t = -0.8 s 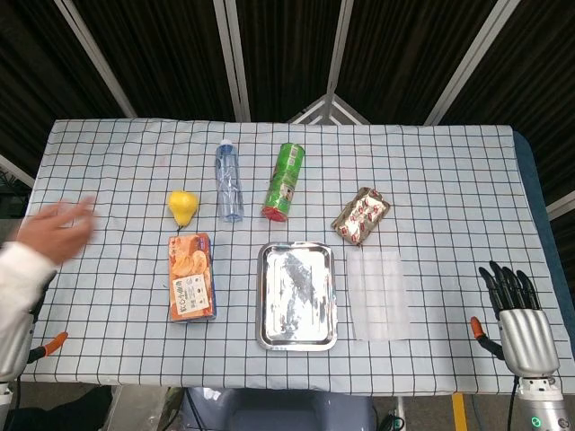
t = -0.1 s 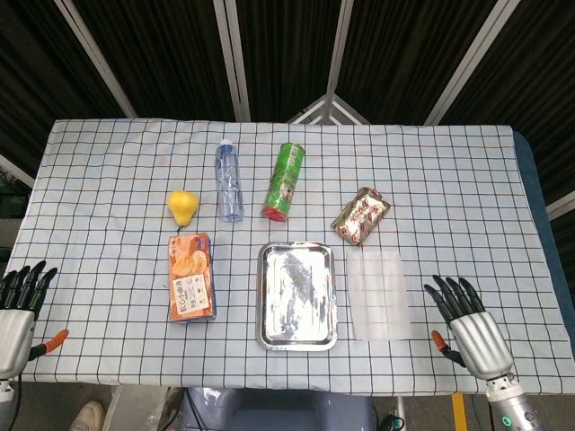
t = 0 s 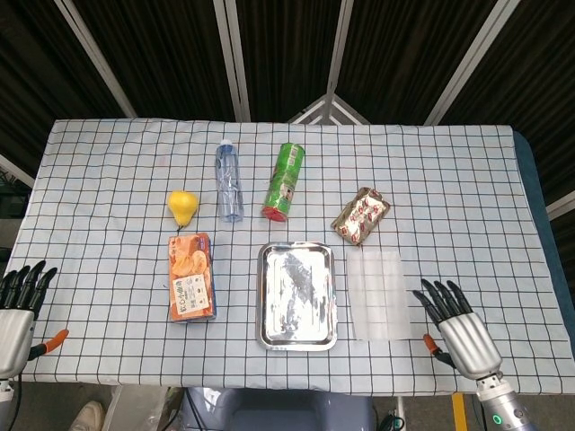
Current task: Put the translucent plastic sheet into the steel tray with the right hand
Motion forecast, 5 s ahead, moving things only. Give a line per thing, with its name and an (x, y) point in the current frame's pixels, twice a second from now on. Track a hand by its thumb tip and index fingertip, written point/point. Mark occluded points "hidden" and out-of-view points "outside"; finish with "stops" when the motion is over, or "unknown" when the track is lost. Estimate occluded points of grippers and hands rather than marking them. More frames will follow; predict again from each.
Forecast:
translucent plastic sheet: (377, 295) (377, 295) (377, 295) (376, 293) (374, 290) (373, 285) (372, 283) (368, 281) (360, 277) (343, 278) (313, 290)
right robot hand: (425, 335)/(413, 291) (413, 340)/(400, 299) (402, 343)/(387, 305) (395, 339)/(381, 306) (398, 332)/(387, 305) (402, 326)/(392, 302) (396, 321)/(390, 306) (388, 314)/(385, 310) (369, 307)/(366, 304) (334, 296)/(330, 295) (300, 293)/(295, 292)

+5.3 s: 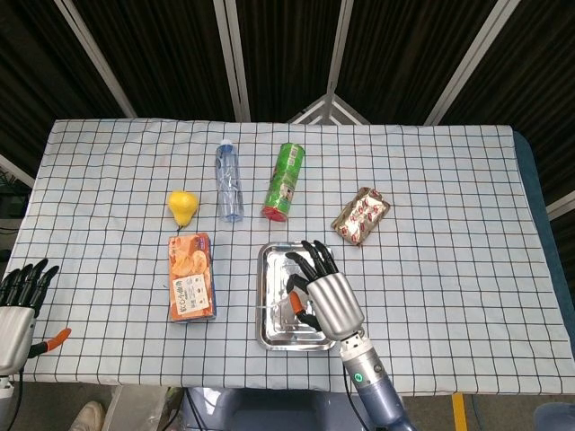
translucent plastic sheet: (303, 293) (298, 283) (296, 279) (300, 280) (304, 286) (301, 290) (293, 303) (289, 295) (296, 291) stops
right robot hand: (292, 293)/(288, 291) (289, 291)/(284, 290) (287, 286)/(282, 285) (298, 294)/(295, 293) (308, 309)/(305, 307) (304, 319)/(300, 317) (297, 327)/(293, 327) (293, 323)/(288, 323) (305, 319)/(300, 316) (311, 328)/(293, 288) (334, 318)/(316, 272)

